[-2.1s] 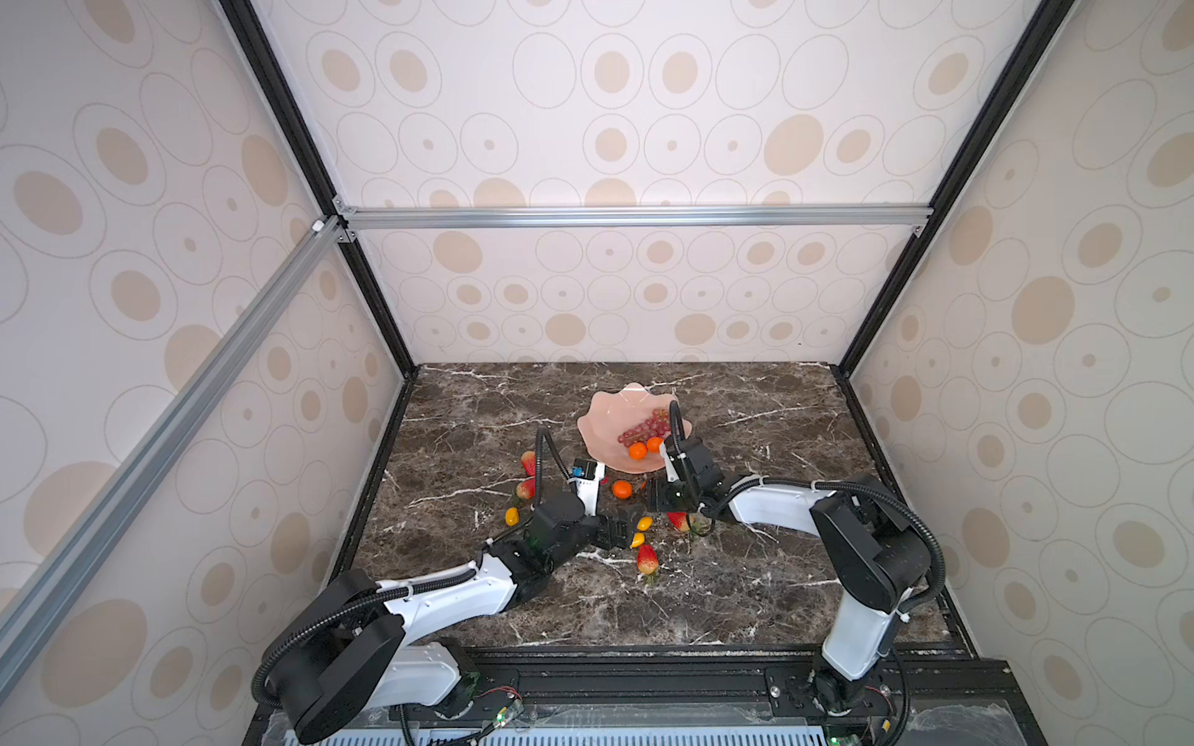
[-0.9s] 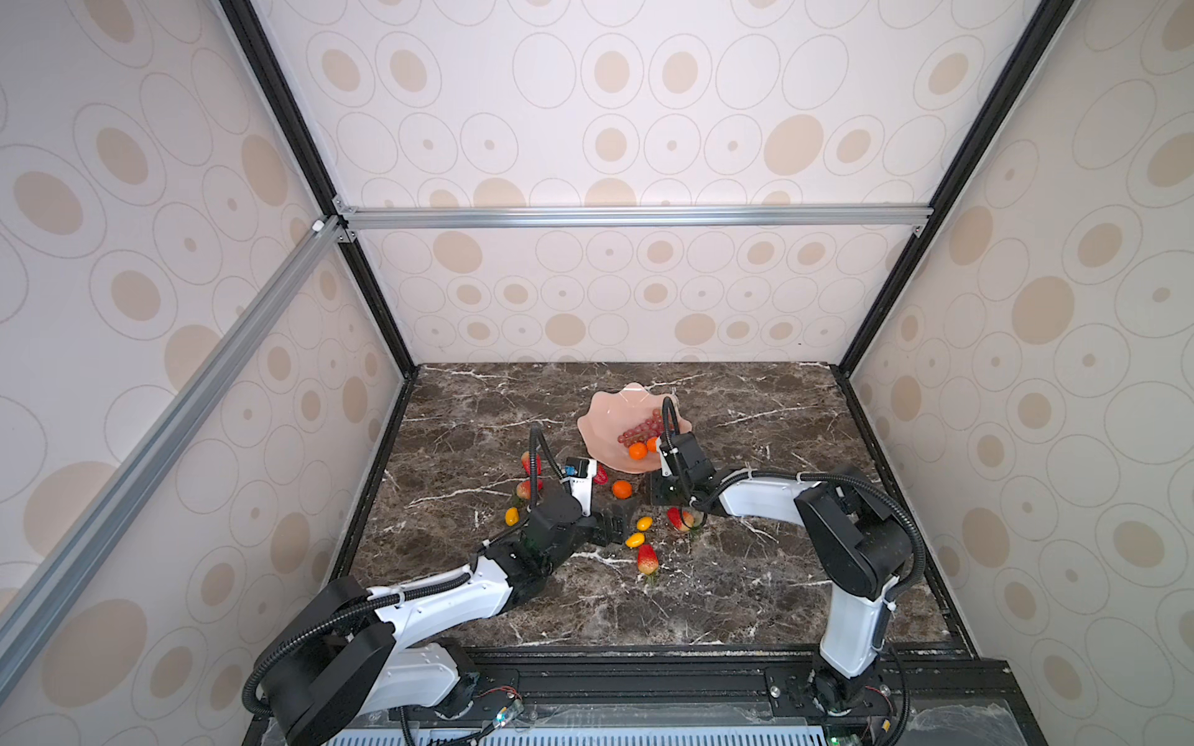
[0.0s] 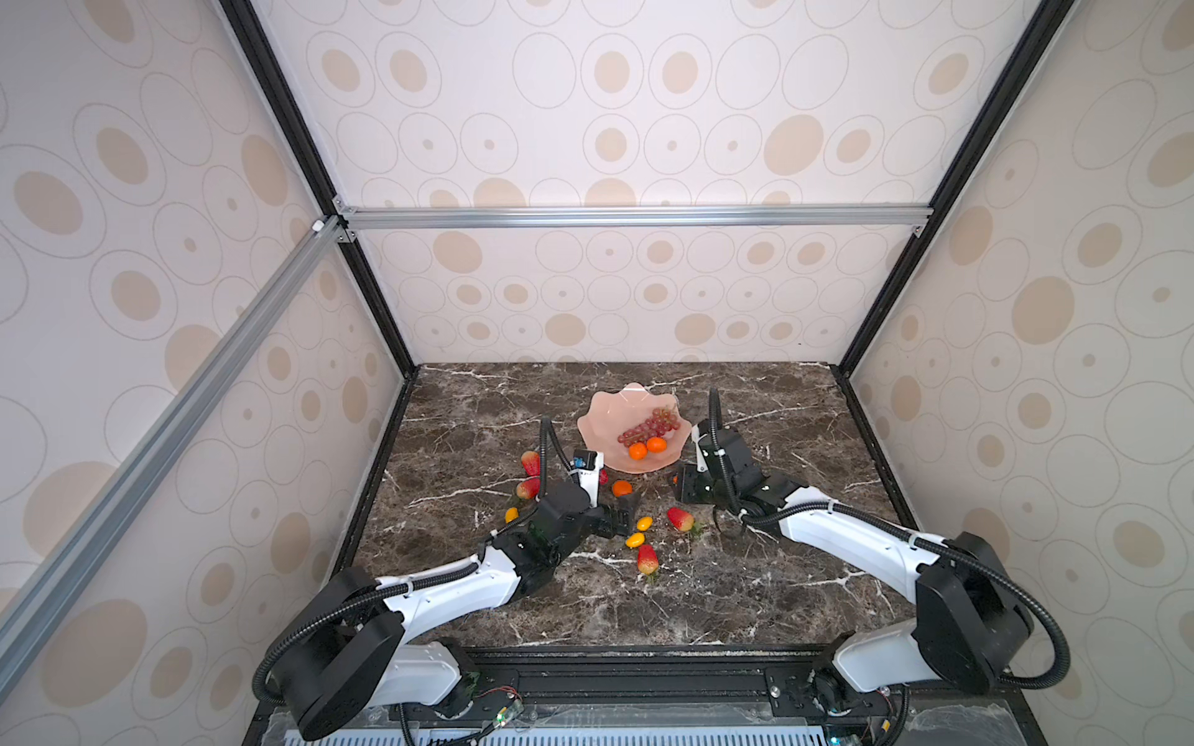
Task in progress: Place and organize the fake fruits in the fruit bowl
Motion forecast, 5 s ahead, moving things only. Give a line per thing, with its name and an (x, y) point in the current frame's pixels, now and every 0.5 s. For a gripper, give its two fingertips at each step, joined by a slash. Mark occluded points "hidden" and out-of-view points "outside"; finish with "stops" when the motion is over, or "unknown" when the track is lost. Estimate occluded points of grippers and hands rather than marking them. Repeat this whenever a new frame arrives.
small orange: hidden (683, 448) hidden hidden hidden hidden (664, 442) (660, 443) hidden hidden (659, 444)
robot's left gripper: (595, 485)/(639, 495) (610, 463)/(654, 474) (610, 435)/(654, 443) (607, 434)/(648, 437) (606, 432)/(647, 434) (605, 436)/(645, 437) (605, 436)/(644, 438) (592, 438)/(633, 441) (564, 472)/(606, 476) (556, 497)/(597, 499) (550, 498)/(591, 496)
robot's right gripper: (669, 476)/(685, 477) (681, 453)/(699, 454) (675, 436)/(693, 437) (668, 422)/(684, 423) (663, 424)/(679, 425) (662, 428)/(679, 429) (658, 428)/(679, 430) (666, 420)/(689, 421) (640, 474)/(663, 469) (621, 490)/(645, 487) (610, 491)/(633, 488)

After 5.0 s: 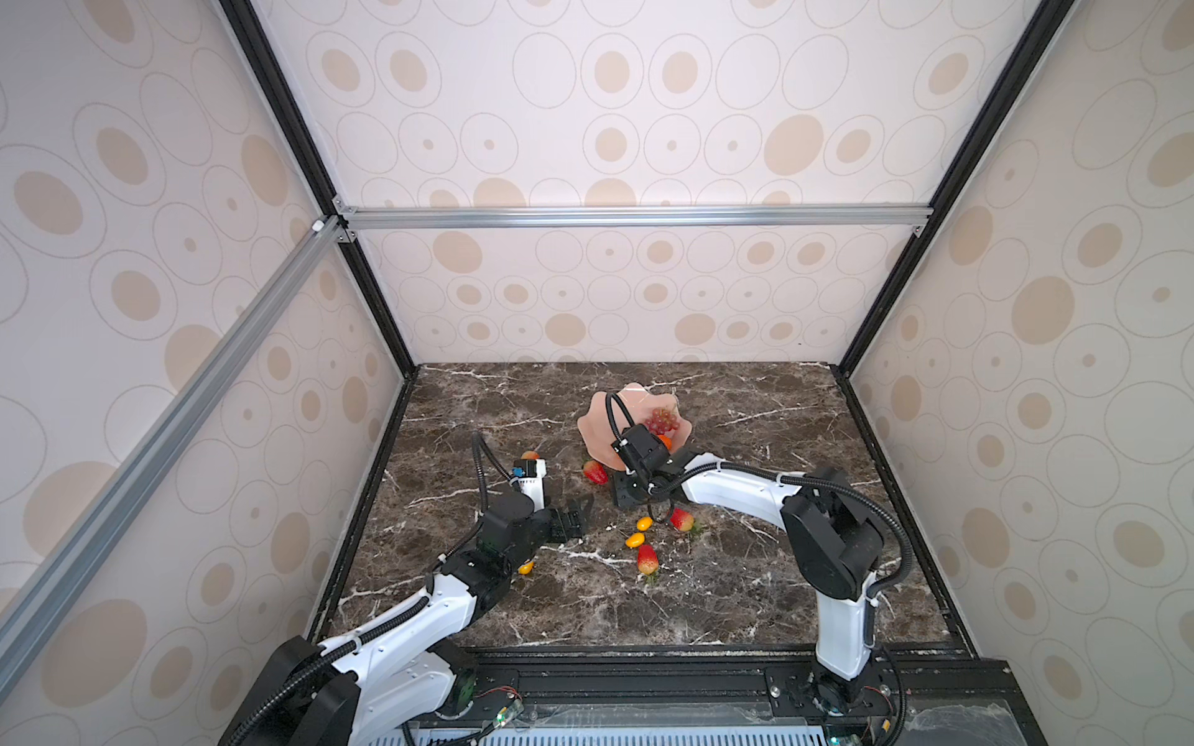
robot's left gripper: (550, 498)/(591, 496) (550, 498)/(590, 496) (550, 496)/(590, 495) (549, 496)/(589, 495) (549, 496)/(589, 494) (553, 491)/(593, 490) (582, 459)/(621, 459) (608, 447)/(647, 448) stops
robot's right gripper: (610, 491)/(633, 488) (607, 489)/(631, 486) (607, 492)/(629, 489) (610, 491)/(628, 488) (615, 496)/(631, 493) (625, 491)/(642, 488) (657, 457)/(674, 457) (664, 431)/(681, 432) stops

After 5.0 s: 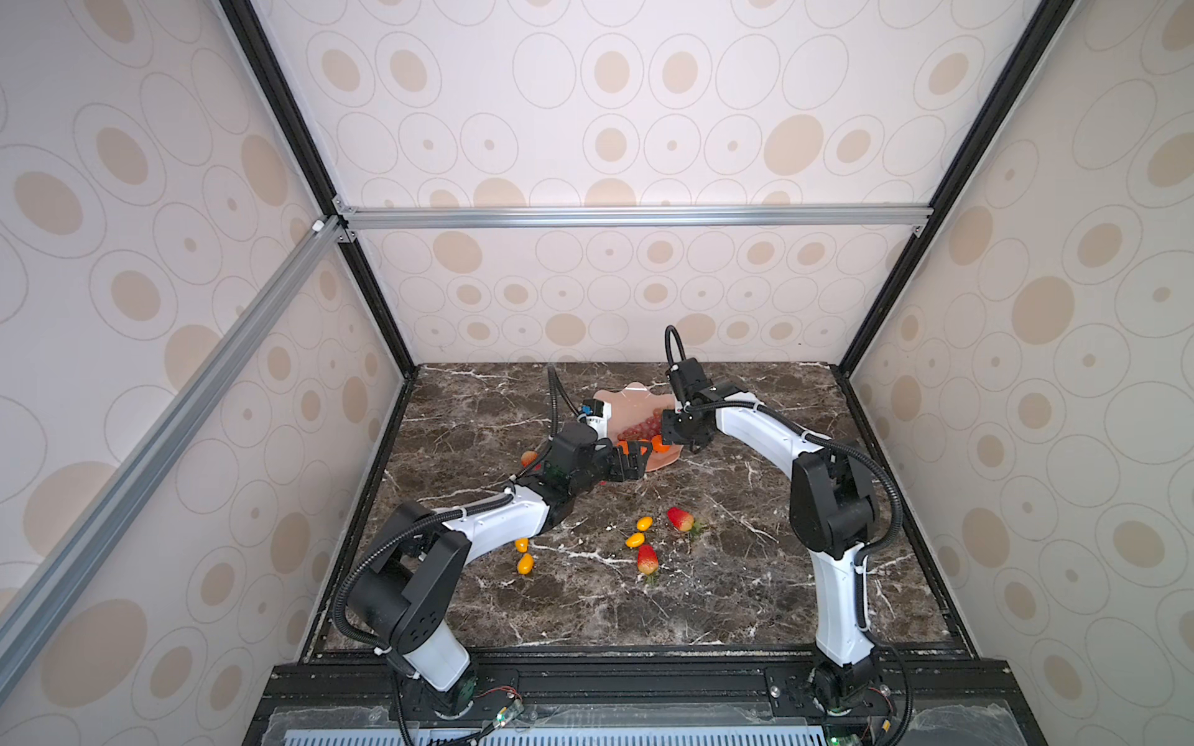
red and green strawberry: (647, 559) (647, 559) (647, 559) (647, 559) (647, 559) (647, 559) (647, 559) (647, 559) (645, 559) hidden (687, 492)
robot's left gripper: (613, 445)/(652, 447) (600, 437)/(641, 440) (578, 461)/(621, 466) (594, 500)/(636, 513) (592, 532)/(632, 548) (583, 545)/(623, 560) (579, 540)/(620, 555) (578, 540)/(620, 554) (579, 539)/(620, 553) (590, 522)/(632, 536) (596, 490)/(640, 502)
robot's right gripper: (663, 432)/(684, 433) (668, 428)/(690, 429) (674, 477)/(696, 475) (688, 521)/(707, 520) (657, 567)/(676, 562) (643, 587)/(662, 582) (642, 584)/(656, 580) (642, 581)/(649, 579) (648, 579)/(648, 579) (675, 559)/(675, 559) (692, 518)/(692, 518)

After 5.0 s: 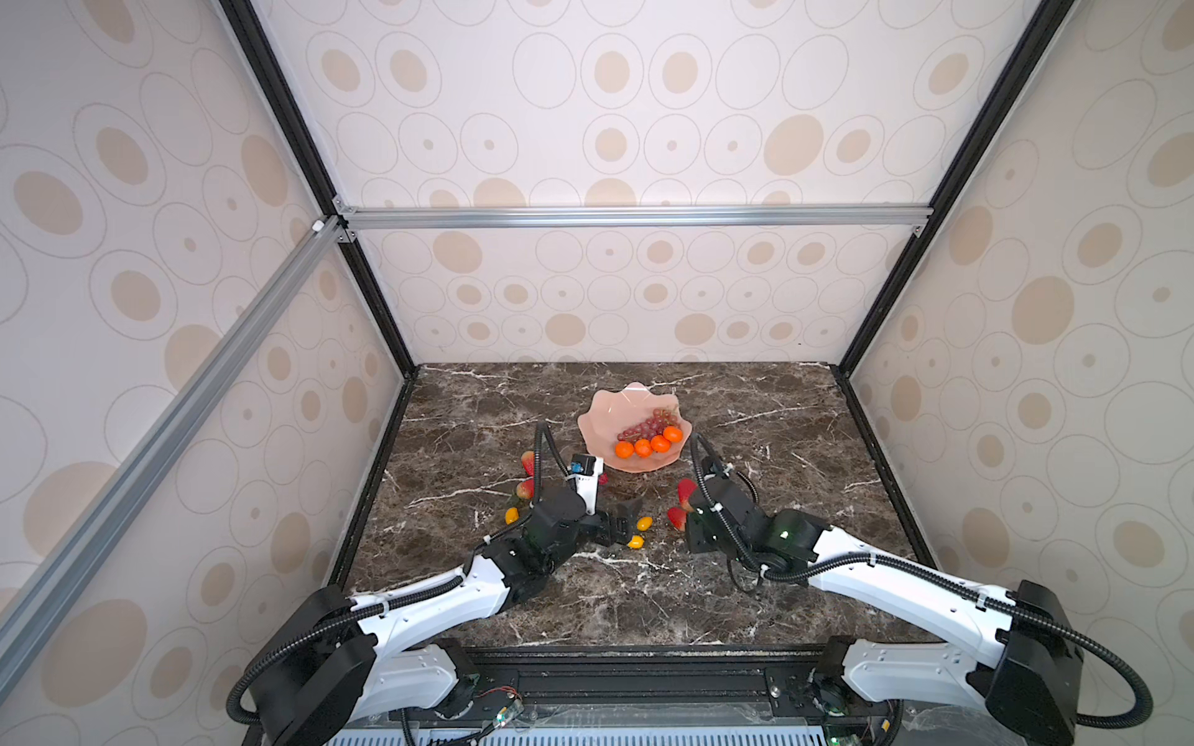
red and green strawberry: (687, 492) (672, 459) hidden hidden hidden hidden hidden hidden hidden (634, 416) (634, 416)
robot's left gripper: (596, 490)/(640, 502) (576, 470)/(619, 476) (565, 431)/(607, 430) (553, 423)/(594, 418) (548, 424)/(590, 419) (546, 426)/(589, 421) (546, 426)/(588, 422) (544, 426)/(587, 422) (537, 429)/(580, 425) (571, 467)/(613, 474) (615, 499)/(654, 516)
robot's right gripper: (692, 518)/(692, 518) (677, 481)/(677, 481) (640, 418)/(640, 418) (638, 403)/(639, 403) (645, 412)/(645, 412) (644, 409)/(644, 409) (639, 404)/(643, 408) (626, 395)/(637, 405) (616, 384)/(632, 395) (647, 430)/(667, 434) (689, 488)/(710, 483)

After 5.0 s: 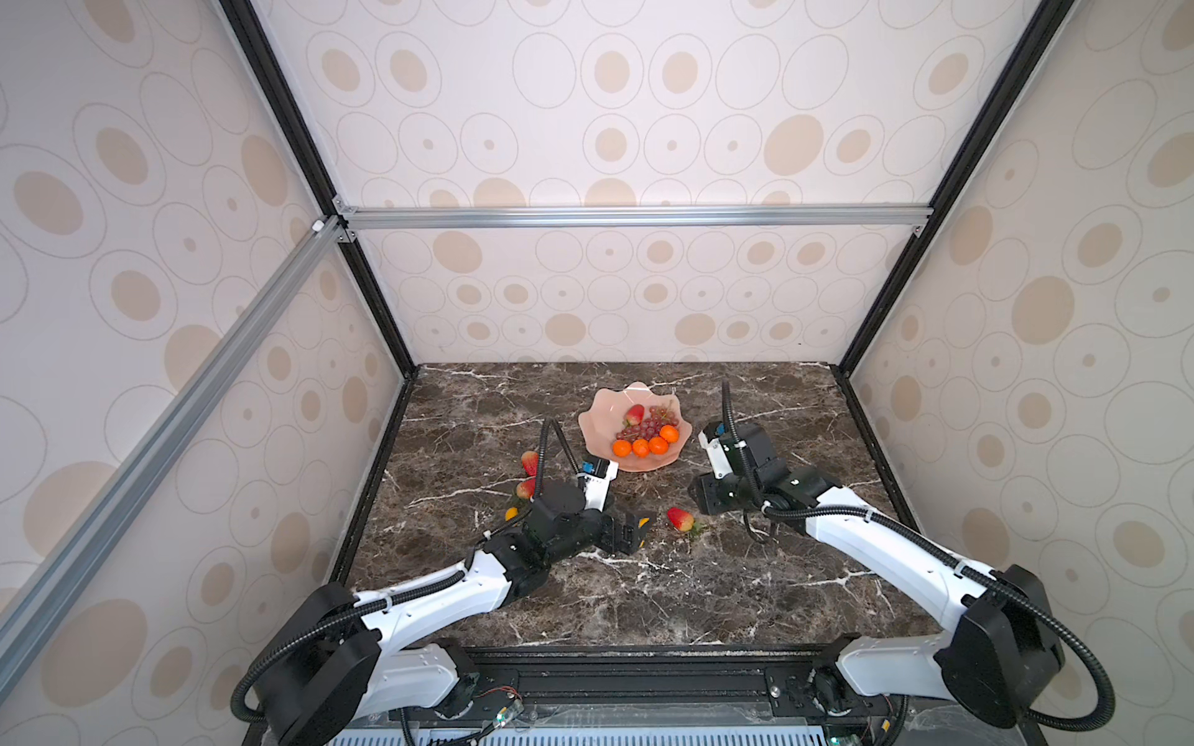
red and green strawberry: (681, 518) (681, 518) (681, 518) (681, 518) (681, 518) (680, 518) (679, 518) (682, 514) (689, 505) (695, 483) (679, 446)
robot's left gripper: (615, 499)/(654, 516) (630, 512)/(668, 532) (627, 510)/(666, 529) (626, 510)/(665, 529) (625, 511)/(665, 530) (625, 511)/(665, 529) (625, 509)/(664, 527) (625, 507)/(665, 525) (618, 505)/(659, 520) (585, 478)/(628, 484) (573, 453)/(616, 454)
robot's right gripper: (688, 488)/(710, 483) (684, 522)/(702, 519) (680, 532)/(700, 530) (678, 535)/(696, 532) (678, 538)/(693, 534) (680, 538)/(690, 535) (683, 538)/(688, 537) (685, 538)/(686, 537) (687, 532)/(687, 532) (689, 506)/(689, 506) (668, 459)/(668, 459)

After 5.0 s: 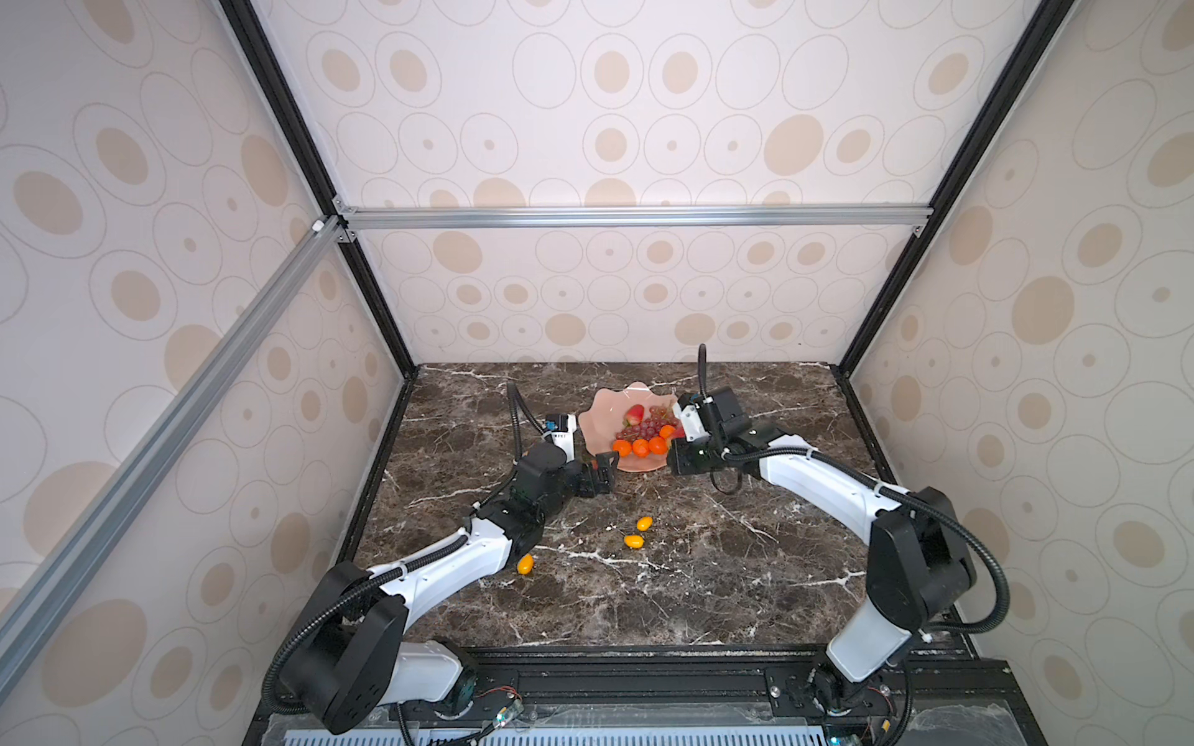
red and green strawberry: (679, 446) hidden hidden hidden hidden hidden hidden (645, 407) stops
robot's left gripper: (573, 453)/(616, 454) (562, 434)/(604, 431) (556, 432)/(598, 429) (557, 432)/(599, 429) (558, 433)/(600, 430) (554, 432)/(596, 429) (528, 456)/(573, 451) (503, 482)/(549, 472) (483, 490)/(519, 474) (490, 489)/(517, 480) (498, 498)/(528, 495)
robot's right gripper: (668, 459)/(668, 459) (637, 418)/(637, 418) (629, 407)/(629, 407) (631, 407)/(631, 407) (633, 410)/(637, 410) (630, 412)/(642, 414) (633, 413)/(648, 415) (587, 460)/(602, 456) (561, 477)/(575, 472) (598, 484)/(613, 474) (626, 496)/(646, 479)

